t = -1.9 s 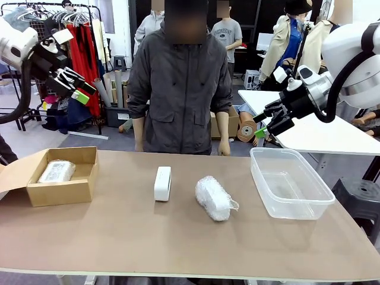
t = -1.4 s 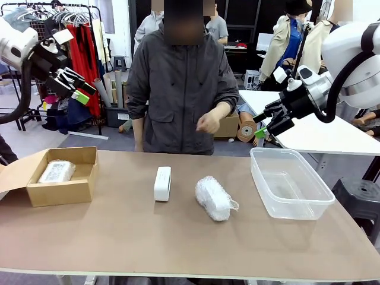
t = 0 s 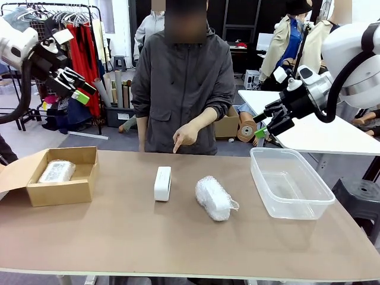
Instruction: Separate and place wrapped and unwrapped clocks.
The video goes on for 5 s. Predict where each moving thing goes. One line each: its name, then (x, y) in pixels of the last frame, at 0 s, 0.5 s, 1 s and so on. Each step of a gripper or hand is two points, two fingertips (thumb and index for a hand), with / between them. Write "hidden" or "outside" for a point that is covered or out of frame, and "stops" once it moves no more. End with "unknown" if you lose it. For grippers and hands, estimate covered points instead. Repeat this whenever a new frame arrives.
robot's right gripper: (255, 121)/(256, 134) (255, 121)/(256, 134) (255, 121)/(256, 134) (255, 121)/(256, 134) (255, 122)/(256, 135) (235, 132)/(233, 146) (215, 149)/(204, 163) (206, 151)/(193, 165) (208, 151)/(194, 164) (205, 151)/(190, 164) (188, 155)/(165, 165)

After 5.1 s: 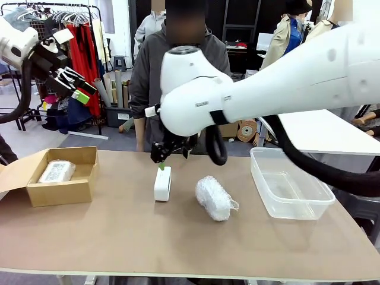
white rectangular clock: (163, 183) (163, 183) (163, 183) (163, 183) (163, 183) (163, 183) (163, 183) (163, 183) (161, 184) (162, 180) (164, 173)
robot's right gripper: (185, 158)/(162, 168) (168, 159)/(143, 165) (172, 160)/(147, 164) (171, 161)/(146, 164) (173, 170)/(149, 168) (177, 176)/(154, 172) (178, 179)/(155, 177) (178, 184)/(156, 182) (169, 182)/(154, 181) (168, 182)/(155, 181) (169, 174)/(155, 176)

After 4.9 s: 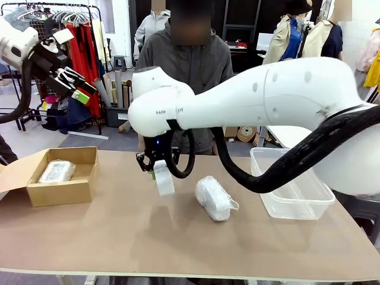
white rectangular clock: (163, 177) (168, 155) (173, 131) (178, 114) (181, 108) (183, 103) (185, 103) (187, 103) (212, 106) (253, 112) (274, 117)
robot's right gripper: (169, 177)/(155, 179) (172, 153)/(157, 157) (176, 128)/(161, 131) (186, 105)/(171, 106) (188, 100)/(172, 101) (188, 101)/(173, 102) (188, 101)/(173, 102) (188, 101)/(173, 102) (209, 101)/(194, 101) (252, 112)/(238, 110) (291, 119)/(277, 117)

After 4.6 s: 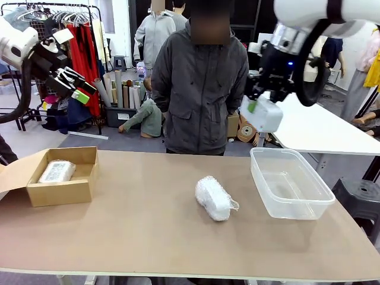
white rectangular clock: (261, 113) (278, 118) (292, 124) (292, 126) (291, 130) (292, 140) (293, 155) (292, 166) (292, 168) (293, 172) (291, 177)
robot's right gripper: (262, 112)/(248, 110) (295, 120)/(280, 118) (295, 123)/(281, 121) (296, 123)/(281, 121) (294, 127)/(280, 126) (296, 137)/(283, 136) (296, 154)/(284, 153) (296, 163)/(283, 162) (296, 163)/(283, 163) (294, 168)/(282, 167) (293, 175)/(281, 175)

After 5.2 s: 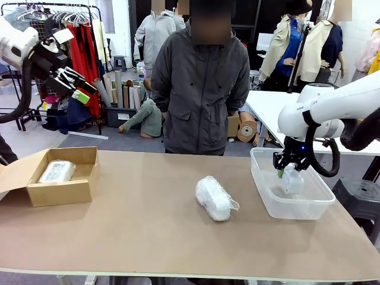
robot's right gripper: (293, 176)/(281, 176) (291, 180)/(279, 180) (291, 182)/(279, 181) (293, 182)/(277, 181) (298, 178)/(275, 177) (302, 173)/(279, 171) (301, 175)/(278, 173) (301, 174)/(278, 173) (298, 157)/(280, 163) (286, 133)/(281, 143) (287, 119)/(289, 126)

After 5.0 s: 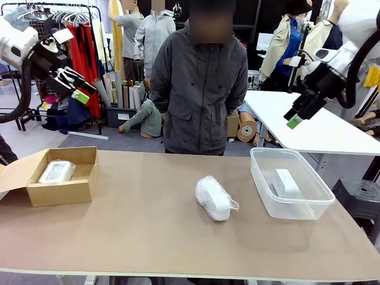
hand on the left: outside outside outside (164, 141)/(163, 145) (157, 151)/(153, 156) (167, 133)/(165, 141) (194, 136)/(193, 147) (202, 144)/(200, 156) (199, 146)/(199, 158) stops
robot's left gripper: (87, 101)/(95, 92) (87, 101)/(95, 92) (87, 101)/(95, 92) (87, 101)/(95, 92) (87, 101)/(95, 92) (87, 101)/(95, 92) (87, 101)/(95, 92) (87, 101)/(95, 92) (87, 101)/(95, 92) (94, 112)/(101, 105) (128, 134)/(132, 127)
robot's right gripper: (287, 119)/(289, 126) (282, 109)/(290, 119) (278, 105)/(287, 115) stops

